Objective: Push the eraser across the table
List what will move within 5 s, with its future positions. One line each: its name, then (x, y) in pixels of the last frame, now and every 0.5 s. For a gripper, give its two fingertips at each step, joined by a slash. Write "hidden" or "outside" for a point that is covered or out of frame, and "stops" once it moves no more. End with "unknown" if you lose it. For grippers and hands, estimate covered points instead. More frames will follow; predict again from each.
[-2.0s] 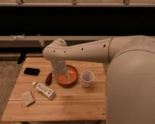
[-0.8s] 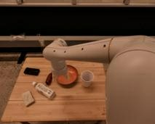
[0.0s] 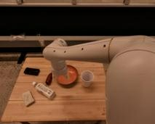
robot's right gripper: (55, 82)/(70, 81) (55, 82)/(70, 81) (55, 82)/(70, 81) (52, 80)/(66, 78) (40, 75)/(54, 72) (32, 72)/(45, 68) (24, 72)/(37, 68) (21, 72)/(33, 67) (20, 73)/(27, 70) (22, 72)/(23, 71) (22, 72)/(23, 71)

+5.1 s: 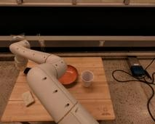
black eraser: (32, 71) (32, 71) (32, 71) (32, 71) (32, 71) (32, 71) (32, 71) (32, 71) (35, 72) (36, 72) (37, 72)
robot's right gripper: (22, 72)/(23, 71) (22, 72)/(23, 72) (22, 72)/(23, 72) (26, 71)/(27, 71) (25, 70)/(26, 69) (23, 69)/(24, 69) (22, 70)/(23, 70) (23, 71)/(24, 71) (26, 72)/(27, 72) (28, 73)/(29, 73) (30, 74)/(31, 73)

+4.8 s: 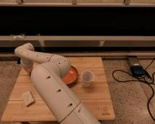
robot's right gripper: (28, 73)/(29, 73) (32, 74)/(32, 74) (35, 74)/(36, 74) (39, 73)/(40, 73) (42, 72)/(43, 72) (44, 72)/(45, 72) (48, 72)/(49, 71) (53, 71)/(53, 71) (55, 70)/(56, 70) (58, 70)/(59, 70) (61, 69)/(62, 69)

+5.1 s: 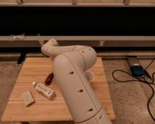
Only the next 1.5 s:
robot's right gripper: (61, 69)/(62, 68) (61, 68)/(61, 67) (59, 68)/(63, 67) (55, 69)/(66, 66)

